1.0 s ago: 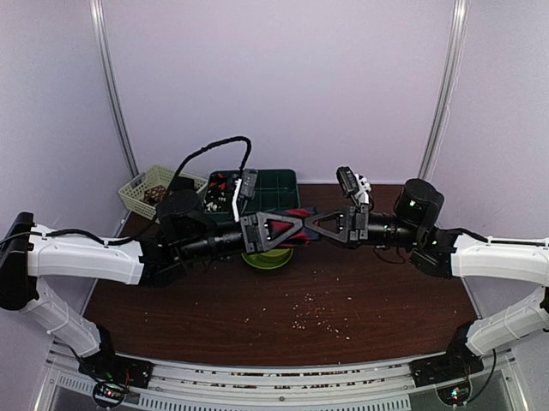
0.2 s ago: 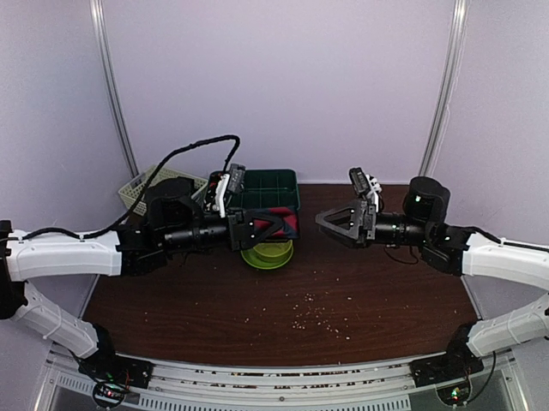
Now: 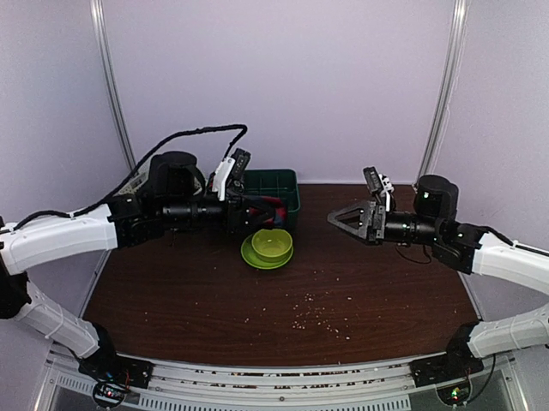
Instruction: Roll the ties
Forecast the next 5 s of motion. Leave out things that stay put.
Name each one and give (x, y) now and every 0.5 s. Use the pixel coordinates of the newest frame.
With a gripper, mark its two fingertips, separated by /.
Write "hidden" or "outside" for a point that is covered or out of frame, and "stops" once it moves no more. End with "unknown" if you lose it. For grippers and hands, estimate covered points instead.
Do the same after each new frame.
red and navy rolled tie: (267, 212) hidden hidden hidden hidden hidden hidden hidden hidden hidden (227, 208)
robot's left gripper: (264, 207)/(272, 212) (234, 182)/(239, 193) (227, 179)/(226, 190) (226, 186)/(225, 196) (232, 193)/(230, 203) (234, 202)/(232, 212) (230, 214)/(229, 223) (230, 211)/(228, 221) (230, 201)/(225, 220) (228, 198)/(221, 218) (226, 189)/(218, 213)
robot's right gripper: (328, 219)/(335, 226) (333, 233)/(342, 240) (333, 235)/(340, 244) (335, 239)/(341, 249) stops

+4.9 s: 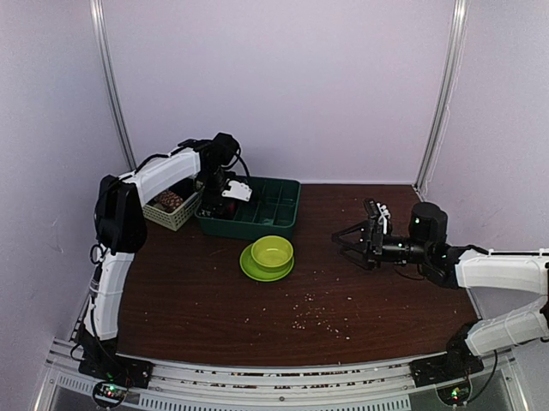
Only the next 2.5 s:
robot's left gripper: (227, 191)/(219, 214) (223, 189)/(217, 207) (225, 202)/(222, 211) (221, 193)/(217, 216) (179, 133)/(199, 161) (156, 215)/(188, 223)
robot's right gripper: (333, 237)/(338, 251) (333, 236)/(338, 250) (334, 237)/(338, 251) (338, 235)/(347, 245) (372, 194)/(391, 198) (368, 236)/(388, 239)

